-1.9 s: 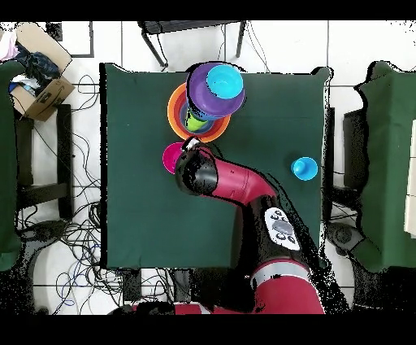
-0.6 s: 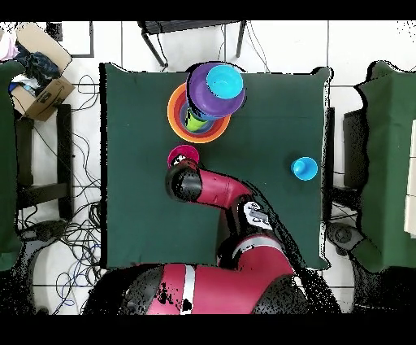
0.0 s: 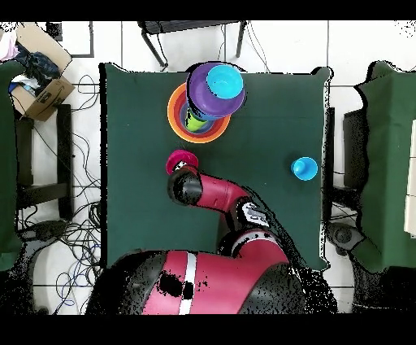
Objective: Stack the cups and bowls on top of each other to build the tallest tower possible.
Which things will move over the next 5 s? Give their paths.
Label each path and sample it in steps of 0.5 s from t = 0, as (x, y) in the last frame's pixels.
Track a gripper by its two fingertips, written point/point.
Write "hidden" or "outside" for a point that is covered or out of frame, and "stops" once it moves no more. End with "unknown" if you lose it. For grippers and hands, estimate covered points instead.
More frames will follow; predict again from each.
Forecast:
small pink bowl: (182, 163) (186, 163) (184, 162) (181, 160) (181, 156) (183, 154) stops
gripper: (185, 166)/(194, 174) (186, 166)/(194, 173) (190, 167)/(192, 168) (192, 166)/(193, 167) (192, 164)/(192, 164) stops

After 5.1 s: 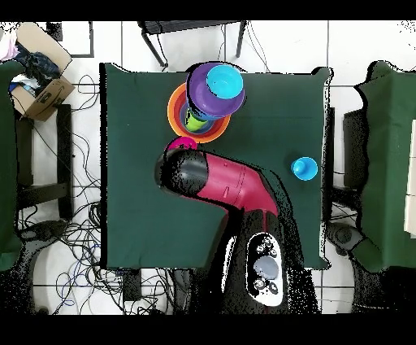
small pink bowl: (183, 152) (185, 143) hidden hidden hidden (217, 93) (226, 93) (223, 89) (222, 83) (224, 79) (225, 77)
gripper: (194, 162)/(194, 162) (196, 151)/(196, 151) (204, 134)/(204, 134) (216, 117)/(216, 117) (221, 102)/(221, 102) (231, 101)/(231, 101) (241, 102)/(241, 102) (236, 103)/(236, 103) (235, 98)/(235, 98) (238, 88)/(238, 88) (240, 80)/(240, 80)

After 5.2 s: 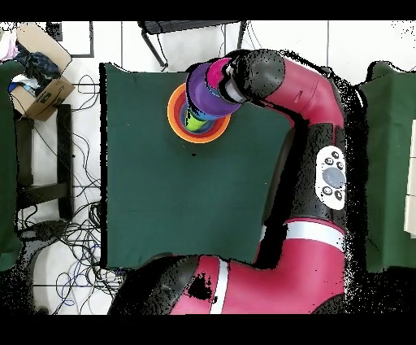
gripper: (240, 80)/(240, 80) (240, 80)/(240, 80) (234, 73)/(244, 85) (235, 70)/(244, 81) (236, 64)/(246, 76) (242, 62)/(253, 75) (255, 64)/(265, 77) (267, 80)/(275, 94) (274, 93)/(281, 106) (274, 97)/(282, 109) (272, 97)/(280, 110)

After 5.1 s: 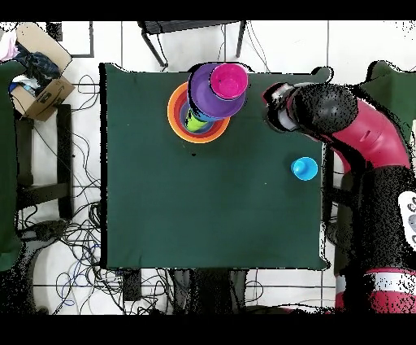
gripper: (272, 97)/(280, 110) (269, 95)/(277, 107) (266, 94)/(274, 106) (267, 93)/(276, 105) (273, 88)/(282, 100) (284, 83)/(292, 96) (282, 90)/(290, 102) (273, 91)/(280, 103) (271, 90)/(279, 102) (279, 91)/(287, 102) (303, 86)/(312, 99)

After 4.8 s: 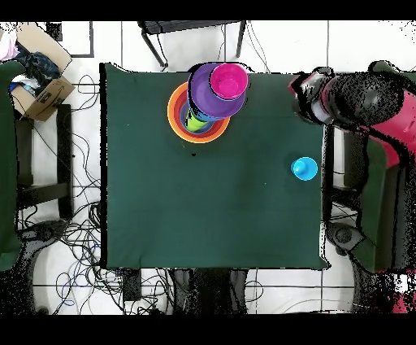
gripper: (303, 86)/(312, 99) (304, 93)/(313, 105) (291, 103)/(300, 115) (286, 106)/(295, 117) (286, 107)/(295, 118) (278, 109)/(287, 119) (277, 109)/(285, 120) (280, 109)/(289, 119) (289, 112)/(298, 122) (300, 118)/(308, 129) (298, 125)/(306, 135)

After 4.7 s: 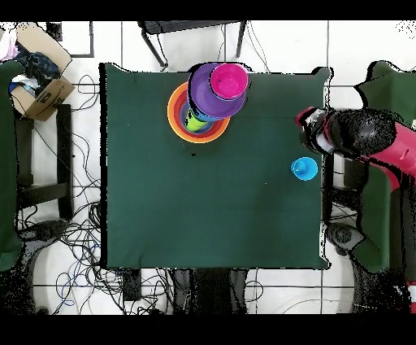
gripper: (301, 121)/(309, 131) (297, 124)/(305, 134) (293, 125)/(301, 134) (288, 123)/(297, 133) (286, 124)/(294, 134) (286, 130)/(294, 139) (289, 140)/(298, 148) (282, 148)/(290, 156) (273, 153)/(281, 160) (276, 155)/(285, 162) (292, 152)/(301, 160)

